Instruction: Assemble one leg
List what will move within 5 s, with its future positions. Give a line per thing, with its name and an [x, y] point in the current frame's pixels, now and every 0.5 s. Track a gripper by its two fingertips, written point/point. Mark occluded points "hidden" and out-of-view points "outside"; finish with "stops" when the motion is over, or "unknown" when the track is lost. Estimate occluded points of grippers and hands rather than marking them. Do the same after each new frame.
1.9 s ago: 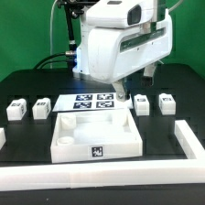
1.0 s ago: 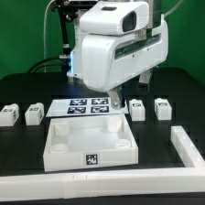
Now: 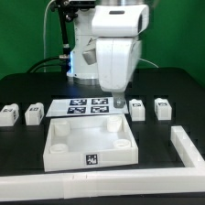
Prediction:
white square tabletop: [91, 143] [91, 143] [91, 143] [91, 143] [91, 143] [92, 143] [92, 147] [112, 153] [129, 153] [136, 152] [136, 152]
gripper: [123, 107]/[131, 93] [97, 107]/[90, 95] [94, 108]/[88, 96] [88, 131]/[85, 115] [86, 126]/[85, 120] [85, 124]/[85, 122] [85, 125]/[85, 123] [106, 134]/[105, 133] [124, 134]/[123, 132] [126, 134]/[125, 132] [127, 141]/[122, 126]

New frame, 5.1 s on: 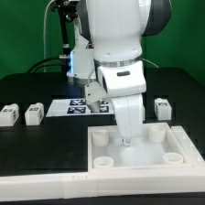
white table leg with tags: [163, 109] [163, 109] [163, 109] [163, 109] [163, 109] [163, 109] [163, 109] [163, 109] [164, 109] [168, 108] [169, 108]
gripper: [127, 142]/[122, 126] [127, 141]/[122, 125] [139, 111]/[146, 98] [146, 99]/[168, 90] [156, 105]/[186, 99] [156, 104]/[186, 100] [158, 104]/[187, 100] [158, 107]/[186, 103] [157, 111]/[184, 108] [165, 111]/[177, 109] [165, 111]/[177, 109]

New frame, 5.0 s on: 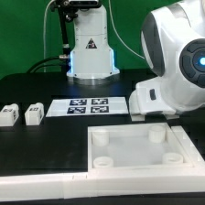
white table leg with tags: [169, 108] [167, 99] [170, 73] [168, 56] [161, 55] [152, 55] [158, 67] [169, 103] [174, 121] [175, 127] [176, 134]
gripper: [165, 111]/[177, 109] [164, 108]/[176, 106] [161, 74]/[175, 71] [166, 59]/[181, 56] [141, 37]/[160, 34] [140, 46]/[158, 43] [148, 57]/[167, 54] [158, 94]/[177, 91] [164, 113]/[183, 110] [160, 129]/[179, 125] [163, 132]/[181, 129]

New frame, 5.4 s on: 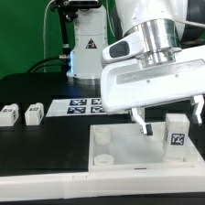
white table leg with tags: [176, 139] [176, 139] [176, 139] [176, 139] [175, 139] [172, 138] [171, 140] [174, 141] [176, 142] stops
gripper: [156, 134]/[188, 128] [152, 134]/[192, 127] [153, 134]/[193, 125] [151, 132]/[192, 121] [155, 137]/[196, 126] [163, 135]/[182, 130] [162, 137]/[182, 134] [163, 135]/[177, 139] [168, 132]/[177, 139] [168, 131]/[198, 142] [154, 135]/[197, 133]

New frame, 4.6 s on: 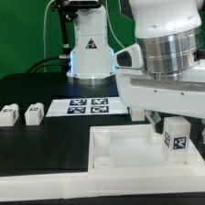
white square tabletop: [138, 153] [138, 153] [138, 153] [138, 153] [138, 153] [138, 153] [138, 153] [138, 153] [138, 152] [138, 147] [136, 151]
gripper: [166, 132]/[200, 141] [151, 137]/[194, 133] [163, 138]/[182, 137] [167, 135]/[180, 141] [168, 134]/[177, 144] [163, 133]/[198, 140] [155, 137]/[199, 134] [149, 140]/[183, 132] [159, 137]/[179, 138] [173, 143]/[176, 144] [168, 142]/[176, 147]

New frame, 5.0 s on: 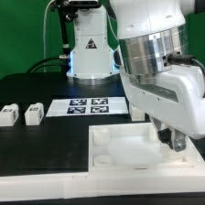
gripper: [168, 142]/[176, 147] [156, 133]/[197, 136] [151, 139]/[194, 132] [163, 136]/[183, 135] [173, 138]/[173, 138] [170, 133]/[182, 132] [157, 137]/[191, 127] [160, 141]/[195, 130] [166, 138]/[183, 135] [168, 141]/[187, 143] [173, 141]/[183, 149]

